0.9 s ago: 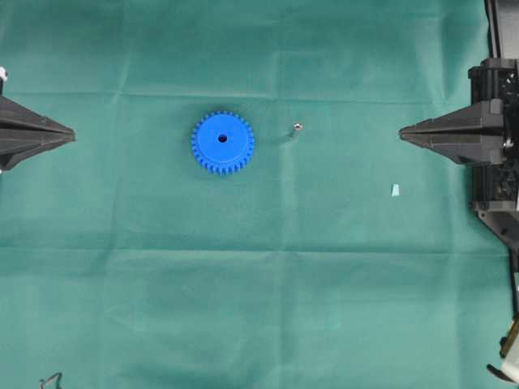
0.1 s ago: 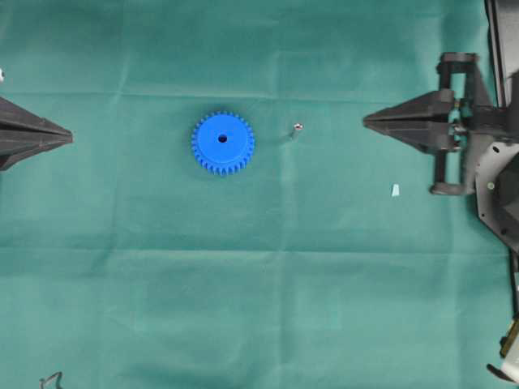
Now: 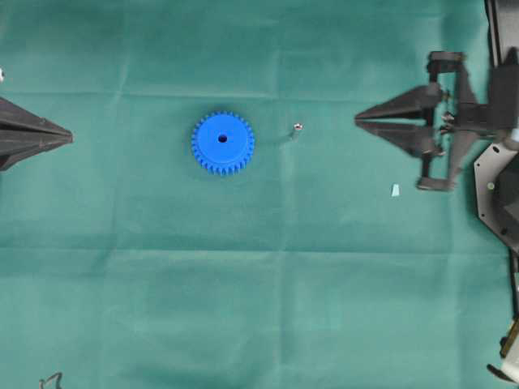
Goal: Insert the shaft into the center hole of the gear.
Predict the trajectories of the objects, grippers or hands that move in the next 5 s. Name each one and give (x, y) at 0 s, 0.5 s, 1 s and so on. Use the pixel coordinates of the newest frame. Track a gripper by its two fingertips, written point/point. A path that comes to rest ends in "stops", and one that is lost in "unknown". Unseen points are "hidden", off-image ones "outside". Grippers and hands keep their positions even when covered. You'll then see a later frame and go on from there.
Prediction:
small metal shaft: (296, 130) (296, 130) (296, 130) (296, 130) (292, 127) (286, 122) (257, 123) (228, 127) (221, 133) stops
robot's right gripper: (359, 130)/(361, 109) (303, 141)/(314, 101) (294, 142)/(307, 107) (293, 133)/(299, 116) (294, 130)/(297, 123) (289, 124)/(291, 117) (262, 128)/(265, 120) (222, 132)/(224, 123) (222, 136)/(224, 128) (221, 135)/(223, 127) (223, 132)/(226, 123)

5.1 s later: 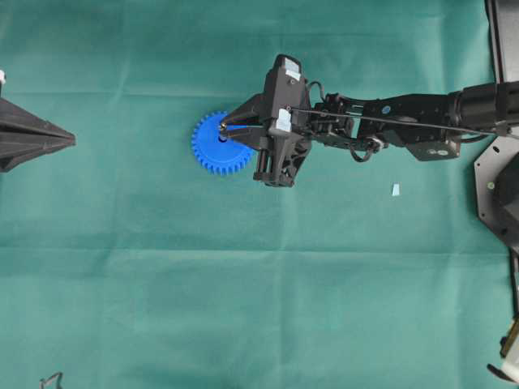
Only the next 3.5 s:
robot's right gripper: (223, 132)/(226, 124) (223, 134)/(225, 126) (222, 140)/(224, 132) (221, 139)/(224, 132) (218, 148)/(226, 122) (213, 143)/(226, 96) (254, 129)/(265, 74) (330, 125)/(338, 66)

